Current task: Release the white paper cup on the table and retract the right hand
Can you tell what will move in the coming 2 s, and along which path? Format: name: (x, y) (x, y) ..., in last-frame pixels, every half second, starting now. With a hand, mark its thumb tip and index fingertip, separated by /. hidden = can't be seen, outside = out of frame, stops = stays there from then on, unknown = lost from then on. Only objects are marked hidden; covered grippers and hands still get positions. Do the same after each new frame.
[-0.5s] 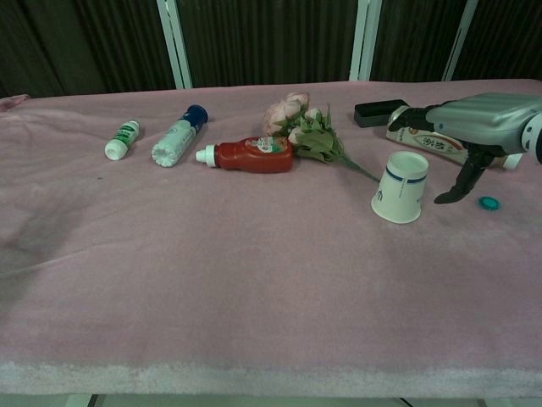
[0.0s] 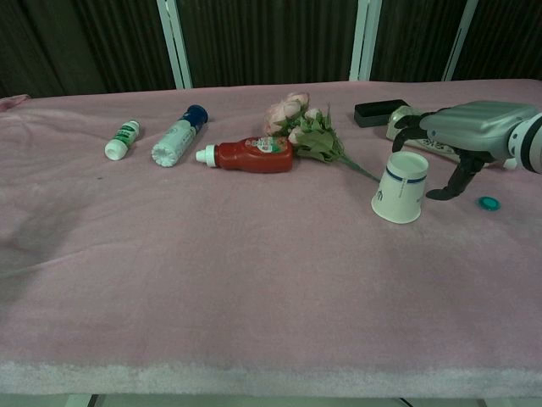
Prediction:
white paper cup: (401, 188) (413, 181) (509, 173) (502, 178) (499, 181)
right robot hand: (427, 195)/(394, 152) (433, 184)/(410, 146) (533, 176)/(509, 138) (531, 185)/(494, 126) outside

